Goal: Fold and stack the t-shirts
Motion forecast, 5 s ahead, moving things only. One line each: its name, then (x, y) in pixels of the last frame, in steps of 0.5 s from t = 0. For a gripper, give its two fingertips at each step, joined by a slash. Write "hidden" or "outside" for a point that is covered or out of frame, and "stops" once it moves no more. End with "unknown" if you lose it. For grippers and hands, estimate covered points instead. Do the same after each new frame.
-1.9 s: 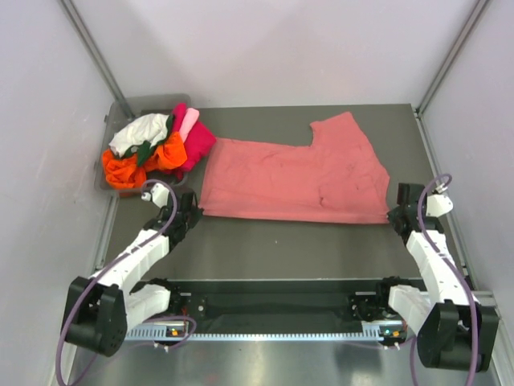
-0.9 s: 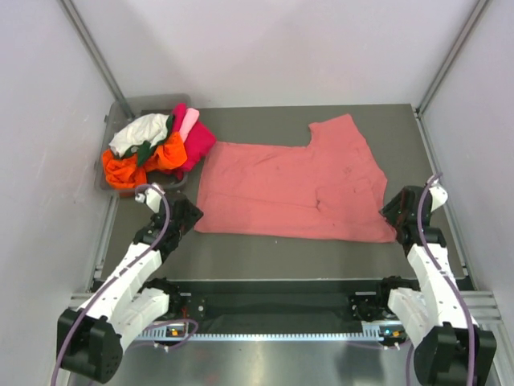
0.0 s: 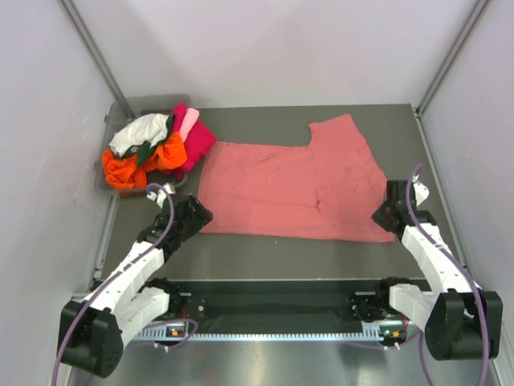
robot's left gripper: (194, 227)/(210, 214) (197, 227)/(213, 215) (200, 230)/(218, 219) (201, 199)/(221, 188) (217, 160)/(240, 151) (212, 143)/(236, 136) (209, 153)/(232, 147) (208, 156)/(229, 149) (207, 155)/(227, 148) (206, 153)/(222, 147) (209, 150)/(209, 150)
robot's right gripper: (378, 218)/(380, 220) (375, 227)/(375, 227) (394, 220)/(394, 220) (397, 191)/(400, 194) (372, 140)/(386, 148) (357, 112)/(376, 120) (351, 125)/(367, 133) (347, 125)/(359, 132) (353, 131)/(354, 131) stops

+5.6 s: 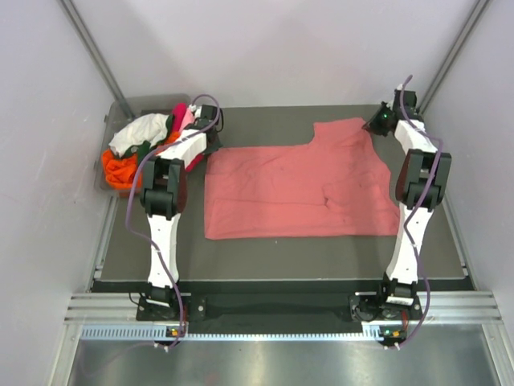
salmon pink t-shirt: (306, 185) (305, 186) (305, 186) (304, 187) (304, 189) (303, 191) (303, 195) (304, 201) stops
robot's left gripper: (210, 151)/(210, 151) (207, 148)/(207, 148) (207, 150)/(207, 150) (206, 154)/(206, 154) (211, 154)/(211, 154) (204, 156)/(204, 156) (201, 160)/(201, 160) (200, 175)/(200, 175) (200, 175)/(200, 175) (191, 201)/(206, 192) (217, 178)/(230, 173)
robot's right gripper: (363, 128)/(363, 128) (363, 129)/(363, 129) (365, 128)/(365, 128) (369, 130)/(369, 130) (372, 136)/(372, 136) (375, 140)/(375, 140) (377, 148)/(377, 148) (378, 163)/(378, 163) (385, 166)/(385, 166) (383, 187)/(397, 201) (347, 160)/(359, 164)

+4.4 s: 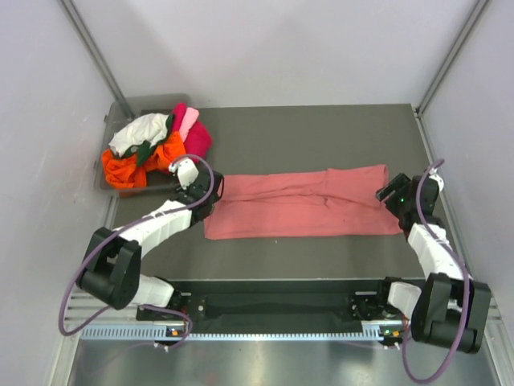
robot's left gripper: (191, 202)/(206, 193) (212, 178)/(226, 172) (214, 184)/(225, 180) (208, 195)/(216, 192) (206, 195)/(214, 192) (208, 184)/(217, 180) (212, 184)/(223, 181) (263, 168)/(277, 168) (271, 183)/(293, 182) (261, 172)/(285, 172) (302, 198)/(320, 201)
robot's right gripper: (380, 191)/(394, 205) (357, 159)/(369, 164) (329, 170)/(341, 172) (324, 167)/(336, 169) (331, 173)/(332, 173) (340, 169)/(340, 169) (334, 197)/(354, 201) (364, 179)/(378, 186) (372, 171)/(385, 180) (374, 179)/(375, 179) (376, 184)/(376, 184)

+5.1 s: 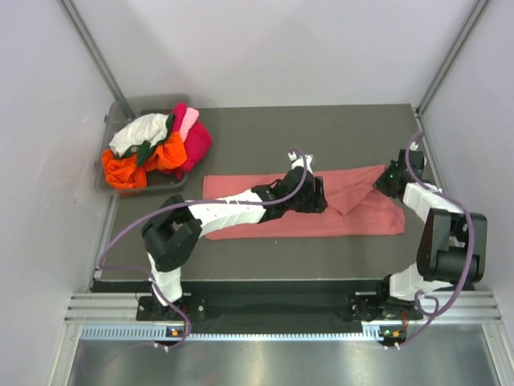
robot's left gripper: (311, 203)/(326, 205) (330, 208)/(340, 207) (338, 208)/(349, 206) (336, 212)/(346, 209) (342, 210)/(342, 210) (335, 219)/(335, 219) (327, 214)/(327, 214) (320, 206)/(320, 206) (326, 220)/(326, 220) (317, 222)/(328, 220) (287, 209)/(304, 207)
robot's right gripper: (376, 185)/(376, 185) (375, 184)/(375, 184) (374, 183)/(374, 183) (374, 183)/(374, 183) (375, 182)/(375, 182) (381, 185)/(381, 185) (380, 201)/(380, 201) (378, 208)/(378, 209) (383, 217)/(383, 217) (365, 225)/(376, 235) (372, 213)/(385, 224)

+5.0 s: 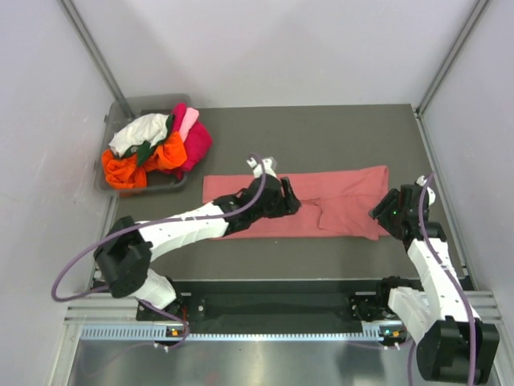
salmon pink t-shirt: (302, 204) (302, 204) (303, 203) (302, 189) (300, 182) (300, 182) (300, 182) (300, 182) (301, 186) (314, 197) (316, 192)
robot's left gripper: (282, 206)/(299, 204) (228, 196)/(244, 190) (215, 201)/(231, 195) (218, 203)/(234, 199) (257, 209)/(271, 213) (262, 229)/(274, 236) (261, 235)/(272, 243) (266, 243)/(266, 243) (289, 253)/(289, 253) (331, 256)/(349, 271) (270, 208)/(291, 212)
robot's right gripper: (372, 212)/(385, 223) (356, 216)/(369, 226) (357, 211)/(369, 220) (356, 165)/(368, 174) (349, 153)/(363, 163) (348, 156)/(363, 165) (348, 154)/(362, 164) (348, 154)/(362, 164) (347, 152)/(361, 162) (346, 150)/(360, 160) (337, 139)/(350, 147)

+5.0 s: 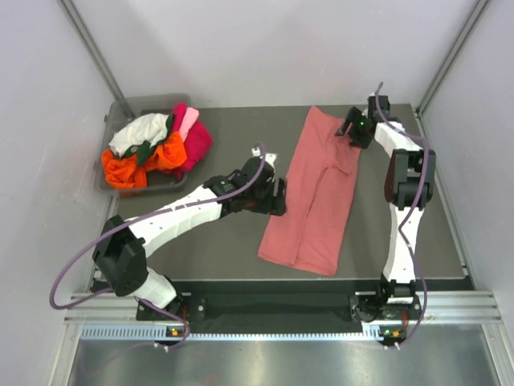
robot's left gripper: (264, 208)/(286, 211) (250, 212)/(270, 213) (252, 223)/(270, 222) (260, 235)/(274, 234) (262, 247)/(269, 246) (265, 249)/(270, 248) (267, 249)/(269, 249) (270, 252)/(270, 252) (270, 259)/(275, 258) (248, 232)/(266, 227) (237, 204)/(255, 197)
robot's right gripper: (334, 136)/(348, 145) (314, 130)/(332, 137) (333, 114)/(354, 119) (337, 142)/(348, 146) (343, 146)/(344, 146) (347, 151)/(347, 151) (344, 152)/(358, 157) (344, 148)/(350, 151) (340, 146)/(344, 147) stops

